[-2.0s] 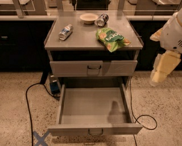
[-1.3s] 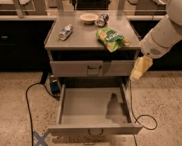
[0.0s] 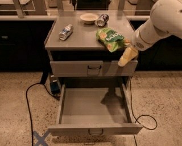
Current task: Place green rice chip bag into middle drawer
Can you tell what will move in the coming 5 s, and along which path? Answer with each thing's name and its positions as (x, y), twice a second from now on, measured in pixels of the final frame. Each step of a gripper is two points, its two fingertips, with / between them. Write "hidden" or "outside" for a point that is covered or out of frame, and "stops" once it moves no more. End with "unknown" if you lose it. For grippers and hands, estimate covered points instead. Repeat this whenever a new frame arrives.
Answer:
green rice chip bag: (112, 39) (112, 39) (112, 39) (112, 39) (112, 39) (112, 39) (111, 39) (109, 39) (108, 41) (105, 44) (102, 46)
robot gripper: (120, 65)/(129, 40) (116, 58)/(124, 36) (112, 55)/(120, 34) (107, 53)/(117, 34) (103, 52)/(113, 33) (101, 51)/(110, 34) (103, 49)/(109, 37) (104, 48)/(107, 41) (106, 49)/(108, 42) (103, 52)/(106, 43) (102, 54)/(105, 45)

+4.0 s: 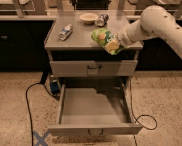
green rice chip bag: (108, 41) (105, 44) (102, 46) (100, 52) (98, 64) (98, 70) (97, 76) (98, 83) (102, 98) (100, 105) (98, 112)
robot gripper: (106, 49)/(108, 42) (103, 52)/(106, 43) (102, 54)/(105, 45) (100, 60)/(103, 50) (97, 71)/(100, 62) (97, 76)/(100, 68) (97, 82)/(100, 74) (97, 90)/(100, 82) (101, 104)/(104, 97) (99, 111)/(102, 103) (98, 117)/(100, 110)

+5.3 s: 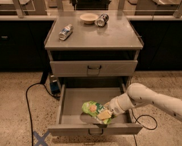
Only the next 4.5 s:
green rice chip bag: (98, 112) (97, 109) (96, 104) (96, 101) (96, 100) (95, 102) (95, 104) (94, 104) (94, 104) (91, 109)
robot gripper: (98, 117)/(100, 110) (96, 114)/(99, 107) (95, 109)/(98, 103) (94, 105)/(97, 100) (94, 103)/(97, 98) (93, 104)/(96, 100) (92, 106)/(96, 101) (92, 106)/(95, 101) (92, 106)/(95, 101) (89, 107)/(95, 102)

